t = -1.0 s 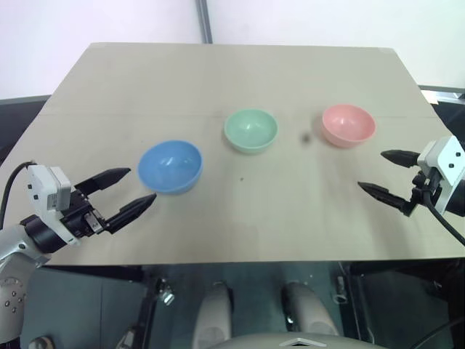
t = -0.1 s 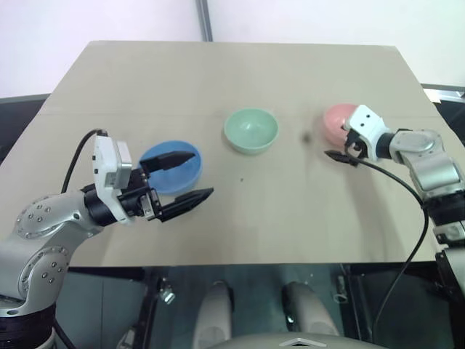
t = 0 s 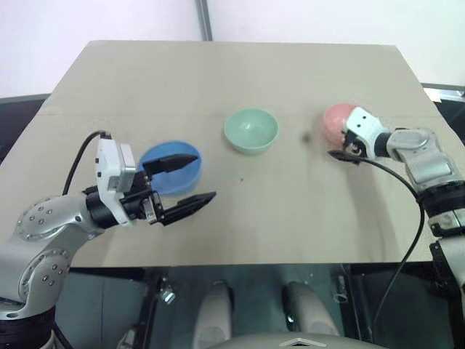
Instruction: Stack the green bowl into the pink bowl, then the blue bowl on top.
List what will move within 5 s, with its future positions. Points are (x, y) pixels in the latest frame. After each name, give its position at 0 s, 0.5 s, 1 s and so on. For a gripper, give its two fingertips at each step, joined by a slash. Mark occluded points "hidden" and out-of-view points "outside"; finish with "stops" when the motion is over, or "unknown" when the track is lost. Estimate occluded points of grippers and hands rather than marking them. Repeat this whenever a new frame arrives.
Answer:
pink bowl: (348, 126) (303, 151) (277, 164) (269, 172) (270, 173) (271, 175) (275, 176) (272, 170) (268, 170) (270, 169) (272, 169)
green bowl: (251, 131) (251, 131) (251, 131) (251, 131) (251, 131) (247, 125) (243, 92) (275, 169) (270, 167) (272, 166) (274, 165)
blue bowl: (170, 167) (170, 167) (170, 167) (170, 167) (170, 167) (170, 167) (170, 167) (170, 167) (170, 167) (208, 164) (245, 161)
left gripper: (198, 157)/(217, 193) (192, 169)/(210, 204) (184, 177)/(203, 209) (182, 178)/(202, 209) (178, 176)/(200, 207) (173, 175)/(197, 207) (171, 173)/(197, 204) (169, 162)/(193, 192) (145, 163)/(166, 196) (186, 162)/(197, 190) (226, 161)/(228, 184)
right gripper: (341, 132)/(327, 152) (301, 164)/(290, 179) (275, 182)/(265, 192) (257, 168)/(253, 191) (237, 126)/(226, 145) (232, 132)/(228, 144) (237, 113)/(230, 124) (263, 158)/(259, 185) (283, 157)/(278, 188) (296, 158)/(288, 188) (309, 159)/(299, 188)

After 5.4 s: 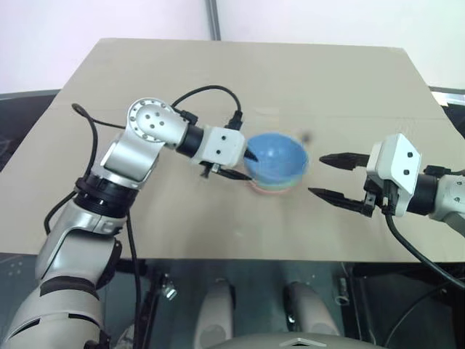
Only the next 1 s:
left gripper: (258, 161)/(252, 179) (224, 127)/(229, 155) (163, 177)/(180, 212)
right gripper: (319, 159)/(307, 188) (321, 160)/(309, 188) (342, 174)/(327, 210)

